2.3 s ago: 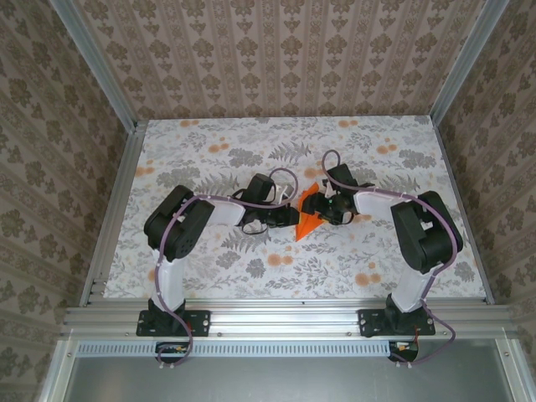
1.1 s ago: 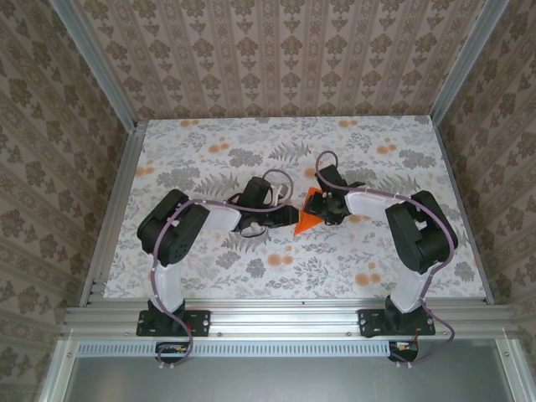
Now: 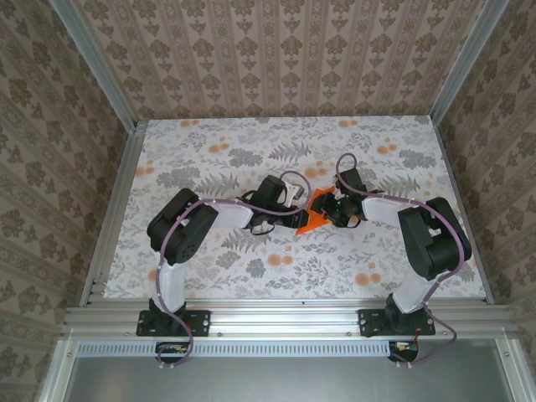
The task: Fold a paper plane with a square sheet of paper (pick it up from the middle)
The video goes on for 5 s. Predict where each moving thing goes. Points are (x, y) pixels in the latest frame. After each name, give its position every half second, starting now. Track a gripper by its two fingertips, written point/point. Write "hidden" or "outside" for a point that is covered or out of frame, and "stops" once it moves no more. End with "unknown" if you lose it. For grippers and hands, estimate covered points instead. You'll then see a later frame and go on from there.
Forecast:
orange paper sheet: (316, 209) (316, 209) (306, 210) (296, 211) (293, 213) (293, 215) (294, 217) (295, 216) stops
robot's left gripper: (301, 218)/(307, 220) (302, 219)/(309, 221) (301, 220)/(302, 221) (286, 212)/(286, 212) (277, 218)/(280, 219) (282, 214)/(288, 216) (284, 216)/(289, 217) (289, 219)/(290, 219) stops
robot's right gripper: (313, 211)/(325, 219) (312, 210)/(324, 219) (312, 211)/(325, 220) (309, 212)/(318, 218) (303, 213)/(312, 218) (303, 213)/(311, 218) (303, 213)/(311, 218) (303, 213)/(311, 218) (302, 210)/(311, 214) (302, 221)/(309, 223) (303, 224)/(309, 227)

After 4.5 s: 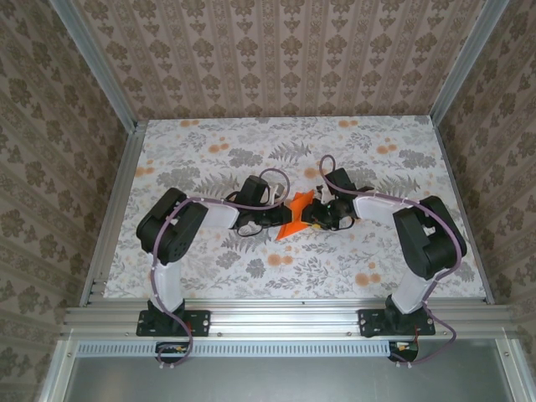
robot's right gripper: (302, 221)/(309, 224) (303, 224)/(309, 227) (304, 224)/(310, 227) (303, 216)/(310, 219) (301, 211)/(309, 215) (302, 208)/(311, 214) stops

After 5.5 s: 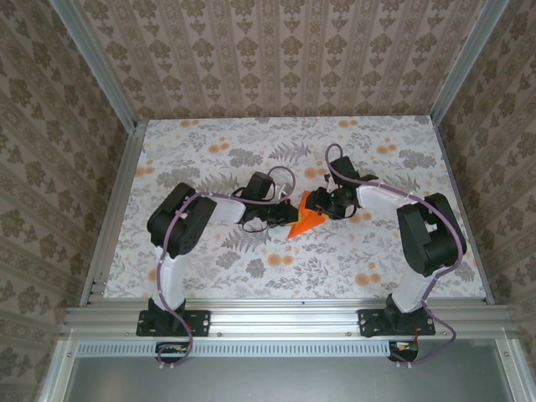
robot's left gripper: (300, 220)/(300, 220) (303, 221)/(303, 221) (302, 221)/(304, 220) (297, 220)/(301, 217) (295, 217)/(300, 216) (299, 225)/(302, 224) (297, 224)/(300, 224) (296, 224)/(298, 224) (295, 225)/(297, 225) (295, 225)/(297, 225) (292, 213)/(295, 212)

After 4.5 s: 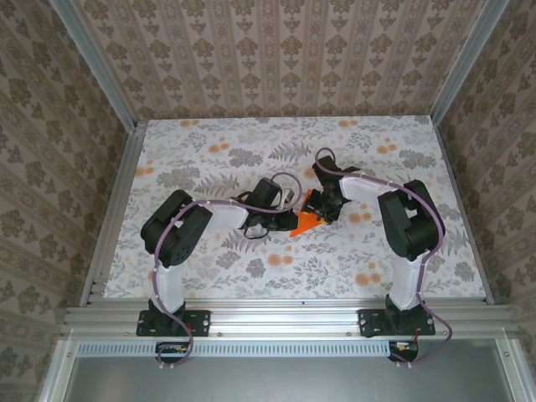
robot's left gripper: (295, 225)/(297, 225) (292, 212)/(295, 212) (296, 217)/(298, 217) (299, 224)/(300, 224) (297, 226)/(299, 225) (295, 225)/(297, 225) (299, 218)/(301, 218) (298, 230)/(300, 229) (295, 231)/(296, 231) (294, 231)/(295, 231) (296, 224)/(299, 224)

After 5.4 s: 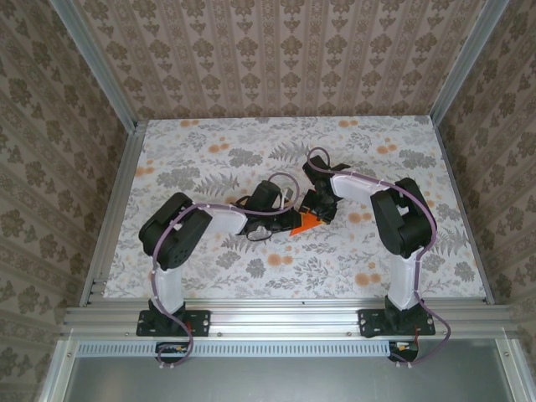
robot's right gripper: (308, 217)/(322, 223) (307, 216)/(321, 222) (311, 201)/(319, 206) (304, 218)/(304, 218) (303, 219)/(303, 219) (307, 211)/(308, 211) (314, 199)/(315, 199) (329, 180)/(330, 181) (305, 211)/(306, 211) (306, 213)/(307, 213) (324, 196)/(325, 196)

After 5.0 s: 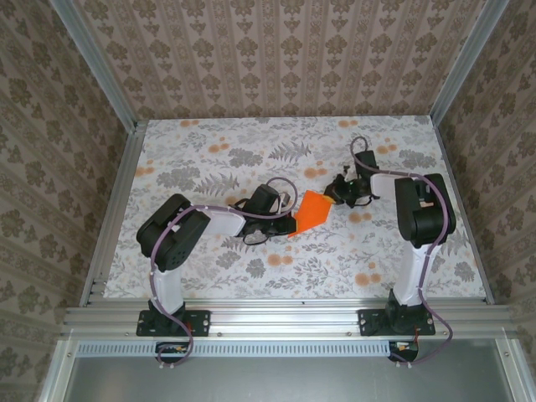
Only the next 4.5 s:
robot's left gripper: (294, 230)/(294, 230) (293, 231)/(293, 231) (293, 232)/(293, 232) (295, 229)/(297, 229) (295, 233)/(296, 232) (289, 233)/(290, 232) (292, 219)/(293, 218) (294, 227)/(295, 227) (290, 229)/(290, 229) (278, 235)/(279, 235)
robot's right gripper: (324, 196)/(324, 196) (319, 197)/(320, 198) (306, 215)/(307, 216) stops

